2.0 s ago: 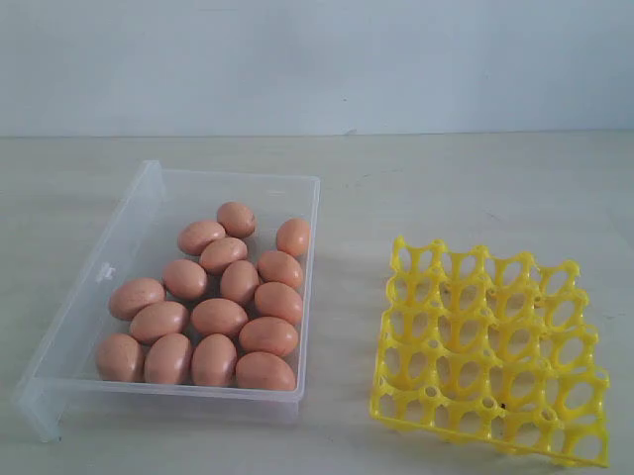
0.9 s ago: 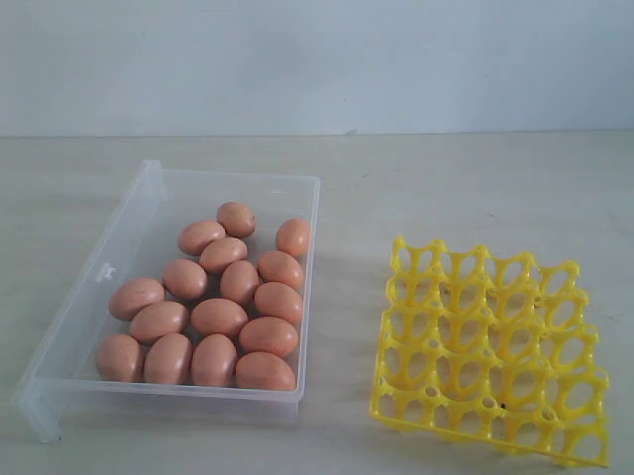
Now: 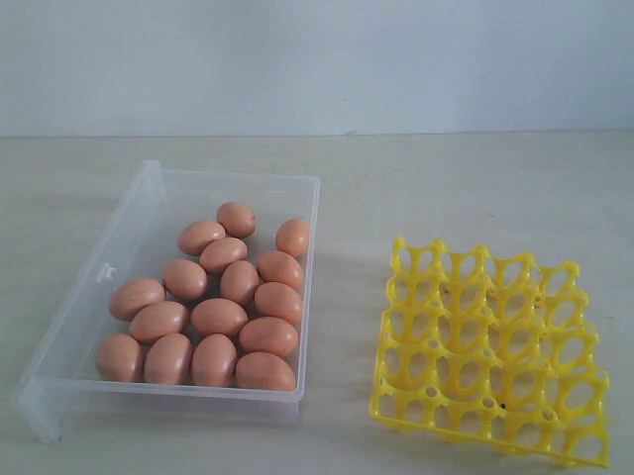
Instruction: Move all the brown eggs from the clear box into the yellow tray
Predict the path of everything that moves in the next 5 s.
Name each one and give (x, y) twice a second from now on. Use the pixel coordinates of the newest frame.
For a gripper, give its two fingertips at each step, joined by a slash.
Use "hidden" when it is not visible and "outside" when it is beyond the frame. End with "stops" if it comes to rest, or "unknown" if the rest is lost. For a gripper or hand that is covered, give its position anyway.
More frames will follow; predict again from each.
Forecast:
brown egg: (239, 282) (239, 282) (239, 282) (239, 282) (239, 282) (239, 282) (239, 282) (239, 282) (238, 282) (233, 283) (225, 283)
robot's right gripper: outside outside outside outside outside (326, 120)/(326, 120) (258, 237)/(290, 213) (255, 250)/(281, 216) (255, 257)/(276, 233) (262, 276)/(281, 253) (253, 281)/(281, 245)

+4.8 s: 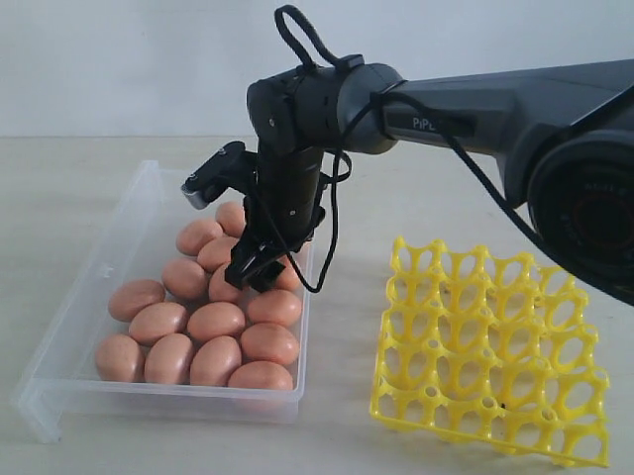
brown egg: (228, 283) (221, 283) (221, 283) (227, 275) (235, 228) (244, 181) (285, 134) (354, 106) (432, 157) (445, 209) (429, 220)
brown egg: (283, 272) (280, 273) (279, 274) (278, 276) (264, 272) (251, 269) (242, 272) (238, 277) stops
brown egg: (184, 279) (181, 280) (183, 280) (188, 281) (196, 282) (205, 283) (203, 287) (196, 293) stops
robot's right gripper: (256, 284)/(284, 248) (246, 279)/(277, 243) (245, 283)/(278, 255) (251, 282)/(276, 259) (240, 266)/(264, 243) (225, 198)/(255, 180) (230, 132)/(266, 115) (341, 105)/(382, 96) (409, 156)/(451, 150) (425, 214)/(462, 216) (399, 203)/(435, 206)

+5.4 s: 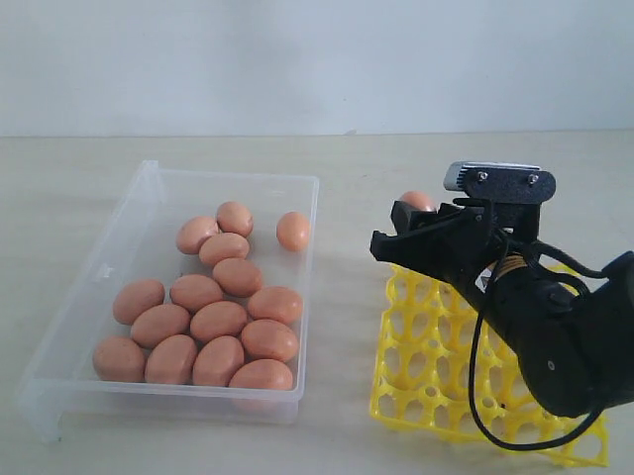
brown egg: (416, 213) (414, 220) (411, 228) (413, 233) (418, 237) (418, 251) stops
robot's right gripper: (395, 208)/(431, 208) (393, 212)/(428, 211) (391, 225)/(425, 224) (391, 230)/(425, 227) (395, 231)/(431, 230) (397, 208)/(435, 205) (330, 139)/(369, 127) (263, 170)/(299, 158) (242, 208)/(276, 196) (258, 226)/(290, 212) (255, 229)/(285, 214)

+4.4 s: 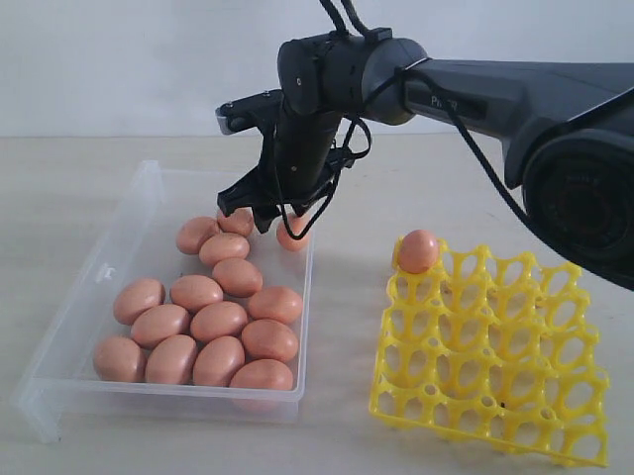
brown egg: (293, 231) (291, 231) (290, 231) (294, 233) (295, 243) (294, 226) (291, 174) (310, 135) (408, 132) (503, 167) (484, 205)
brown egg: (238, 277) (238, 277) (239, 277) (241, 277) (248, 277) stops
brown egg: (235, 221) (235, 221) (237, 220) (244, 220) (251, 218) (258, 217) (263, 219) (269, 224) (273, 232) stops
brown egg: (197, 235) (197, 235) (199, 234) (202, 234) (210, 232) (216, 232) stops
brown egg: (224, 249) (224, 249) (225, 249) (228, 249) (234, 250) (239, 250) stops
brown egg: (196, 293) (196, 293) (197, 293) (200, 292) (206, 291) stops
clear plastic box: (188, 295) (188, 295) (189, 295) (192, 294) (197, 293) stops
robot's right gripper: (255, 223)/(287, 209) (255, 229)/(286, 215) (268, 216)/(299, 202) (260, 222)/(291, 207) (265, 241)/(291, 221) (269, 256)/(291, 239) (259, 162)/(286, 148) (260, 121)/(292, 107) (380, 126)/(417, 119) (474, 151)/(512, 154) (450, 195)/(485, 197)

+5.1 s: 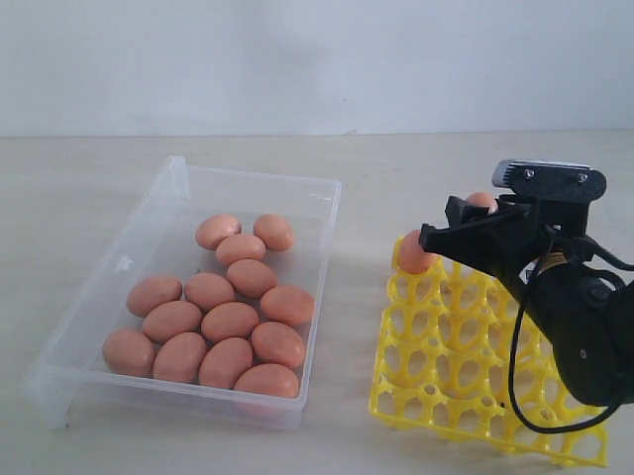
brown egg: (481, 214) (476, 226) (471, 236) (469, 237) (468, 238) (464, 241) (464, 241) hidden (458, 256) stops
robot's right gripper: (449, 201)/(483, 203) (442, 223)/(475, 225) (440, 224)/(473, 226) (437, 226)/(470, 227) (437, 226)/(469, 228) (433, 229)/(465, 230) (425, 230)/(469, 231) (441, 160)/(490, 162) (345, 110)/(351, 108) (278, 150)/(278, 150) (234, 264)/(275, 230)

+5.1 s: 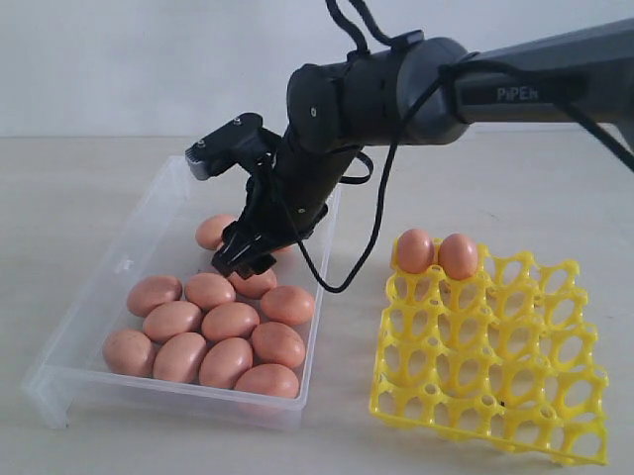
brown egg: (252, 278) (253, 280) (251, 278) (248, 261) (275, 184) (446, 148) (525, 193) (514, 241) (508, 245) stops
brown egg: (273, 233) hidden hidden hidden (275, 234) (290, 247) (304, 268) stops
brown egg: (218, 233) (218, 233) (213, 228) (210, 225) (224, 222) (274, 224) (306, 235) (311, 231) stops
brown egg: (241, 250) (241, 250) (236, 248) (232, 246) (232, 249) (248, 259) (269, 259) stops
brown egg: (210, 291) (209, 291) (204, 290) (201, 288) (210, 282) (214, 282) (223, 275) (233, 268) stops
robot's right gripper: (235, 266)/(270, 235) (228, 283)/(256, 250) (221, 298)/(246, 263) (217, 275)/(237, 251) (215, 186)/(244, 166) (453, 145)/(494, 141) (499, 180)/(539, 178) (485, 231)/(522, 229) (480, 236)/(516, 236) (481, 236)/(517, 236) (472, 230)/(509, 230)

